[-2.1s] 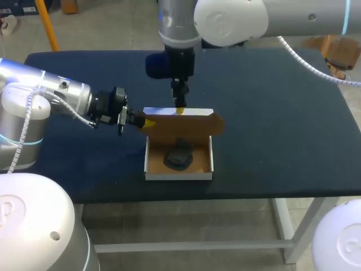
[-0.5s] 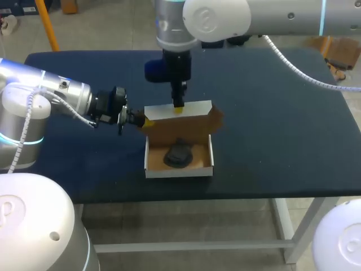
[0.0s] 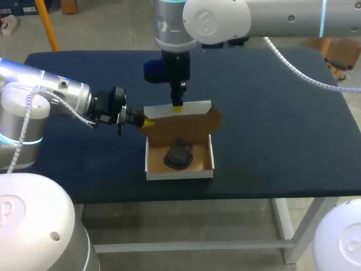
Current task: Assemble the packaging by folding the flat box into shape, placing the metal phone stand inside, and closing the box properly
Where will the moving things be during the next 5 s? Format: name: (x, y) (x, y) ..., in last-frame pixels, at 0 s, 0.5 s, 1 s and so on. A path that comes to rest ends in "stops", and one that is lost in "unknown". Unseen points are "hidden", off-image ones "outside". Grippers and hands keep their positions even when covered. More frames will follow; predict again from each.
white cardboard box: (179, 142) (179, 143) (179, 143) (178, 144) (178, 145) (178, 148) (178, 150) (177, 152) (177, 155) stops
robot's left gripper: (150, 121) (150, 121) (150, 121) (150, 121) (150, 122) (149, 126) (149, 129) (148, 130) (148, 135) (148, 137) (148, 139)
robot's right gripper: (177, 106) (175, 94) (186, 76) (186, 77) (191, 79) (197, 83) (202, 87) (203, 90) (213, 98) (215, 105) (216, 110)

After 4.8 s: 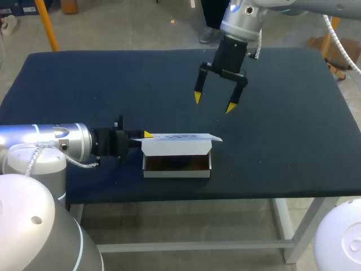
robot's left gripper: (148, 138) (149, 140) (149, 141) (149, 143) (149, 144) (148, 145) (143, 147) (128, 149) (106, 134) (113, 130) (107, 119)
robot's right gripper: (215, 105) (215, 119) (215, 130) (214, 137) (214, 141) (214, 143) stops

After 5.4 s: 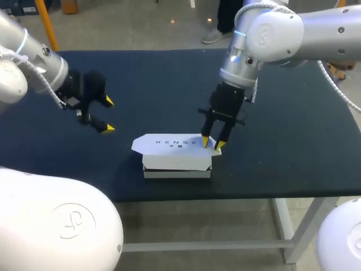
robot's left gripper: (108, 115) (115, 110) (121, 107) (132, 107) (132, 109) (143, 126) (143, 134) (142, 136) (143, 142) (144, 146) (146, 149)

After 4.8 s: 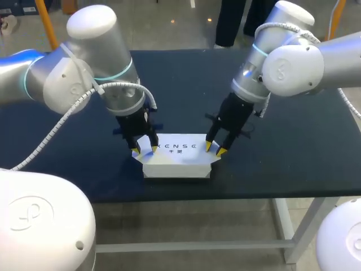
robot's left gripper: (145, 148) (146, 150) (146, 151) (146, 153) (143, 155) stops
robot's right gripper: (215, 150) (216, 153) (217, 155) (217, 158) stops

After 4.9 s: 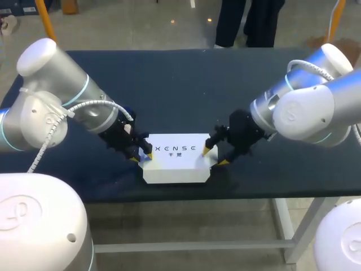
robot's right gripper: (214, 157) (215, 158) (221, 158) (223, 153) (215, 154) (214, 156) (214, 157) (213, 157) stops

